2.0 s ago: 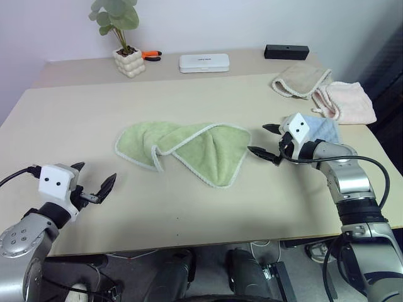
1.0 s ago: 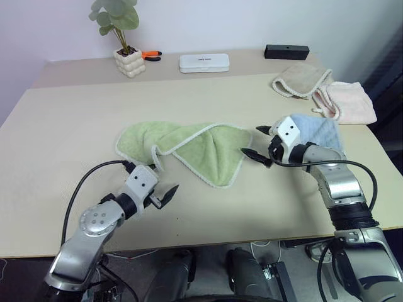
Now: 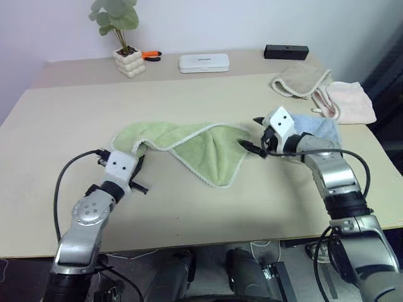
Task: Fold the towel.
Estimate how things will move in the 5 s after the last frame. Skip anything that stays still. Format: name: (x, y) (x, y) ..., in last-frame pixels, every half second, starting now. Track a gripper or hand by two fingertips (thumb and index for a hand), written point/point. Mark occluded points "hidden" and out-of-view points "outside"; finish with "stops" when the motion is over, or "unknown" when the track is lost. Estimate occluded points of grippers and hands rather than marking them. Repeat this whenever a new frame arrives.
green towel with white trim: (188, 148) (186, 148) (190, 142) (166, 96) (174, 164) (172, 163) (169, 161) (167, 162) (167, 162) (167, 162) (174, 161)
left gripper: (142, 154)/(145, 155) (124, 159)/(127, 159) (109, 144)/(113, 145) (62, 90)/(67, 92) (79, 193)/(83, 196) (77, 183)/(81, 186) (82, 181)/(86, 182) (62, 167)/(81, 165) (79, 162)/(102, 165) (163, 162)/(180, 177) (172, 169)/(189, 185)
right gripper: (253, 119)/(237, 141) (245, 121)/(232, 135) (247, 113)/(246, 116) (257, 65)/(255, 69) (254, 159)/(253, 165) (241, 131)/(238, 137) (227, 125)/(225, 130) (240, 106)/(230, 126) (253, 133)/(240, 147) (241, 157)/(240, 160) (250, 146)/(250, 149)
human hand: outside outside outside outside outside outside outside outside (378, 96)/(382, 103) (364, 93)/(367, 100) (358, 90)/(361, 96)

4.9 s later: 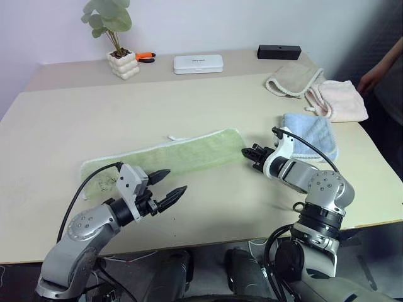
green towel with white trim: (167, 162) (203, 157) (188, 160) (186, 162) (184, 162) (184, 162) (184, 162) (187, 161) (187, 162) (184, 161) (180, 160)
left gripper: (171, 170)/(188, 186) (179, 167)/(195, 183) (161, 164)/(178, 177) (155, 163)/(173, 175) (150, 163)/(167, 173) (142, 165)/(152, 172) (133, 167)/(137, 171) (125, 171)/(128, 174) (122, 173)/(125, 177) (118, 170)/(121, 174) (113, 166)/(115, 169)
right gripper: (242, 149)/(242, 152) (282, 134)/(283, 138) (215, 150)/(212, 154) (221, 136)/(216, 144) (216, 134)/(213, 141) (201, 129)/(196, 148) (187, 125)/(179, 155) (187, 126)/(179, 157) (188, 129)/(180, 160) (189, 131)/(182, 162) (190, 132)/(183, 163)
human hand: (358, 90)/(361, 96) (359, 89)/(363, 95) (363, 91)/(366, 98) (361, 90)/(365, 97) (360, 89)/(364, 96) (362, 92)/(366, 99) (363, 95)/(368, 101) (364, 94)/(368, 101) (368, 95)/(371, 102) (378, 105)/(382, 112) (391, 118)/(395, 124)

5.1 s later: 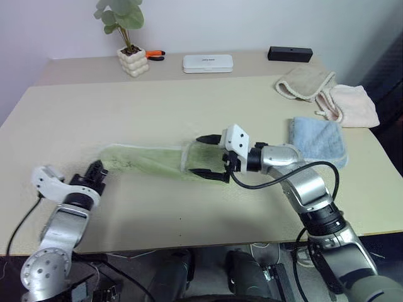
green towel with white trim: (170, 161) (179, 161) (186, 162) (186, 162) (187, 164) (187, 164) (189, 163) (194, 162) (74, 140) (44, 170) (47, 169)
left gripper: (99, 160)/(101, 163) (159, 159)/(162, 162) (195, 162)/(197, 164) (166, 136)/(170, 139) (177, 163)/(179, 165) (157, 152)/(160, 154) (167, 157)/(166, 163) (178, 160)/(179, 164) (59, 143)/(62, 145) (29, 184)/(33, 187) outside
right gripper: (195, 139)/(188, 170) (206, 143)/(199, 171) (219, 144)/(211, 168) (225, 145)/(222, 153) (195, 160)/(193, 163) (210, 146)/(203, 160) (203, 151)/(197, 182) (203, 150)/(196, 182) (206, 149)/(199, 180) (205, 146)/(199, 177) (208, 142)/(202, 172)
human hand: outside outside outside outside (375, 103)/(378, 111) (368, 89)/(372, 96) (384, 103)/(387, 110) outside (394, 99)/(398, 105) outside outside

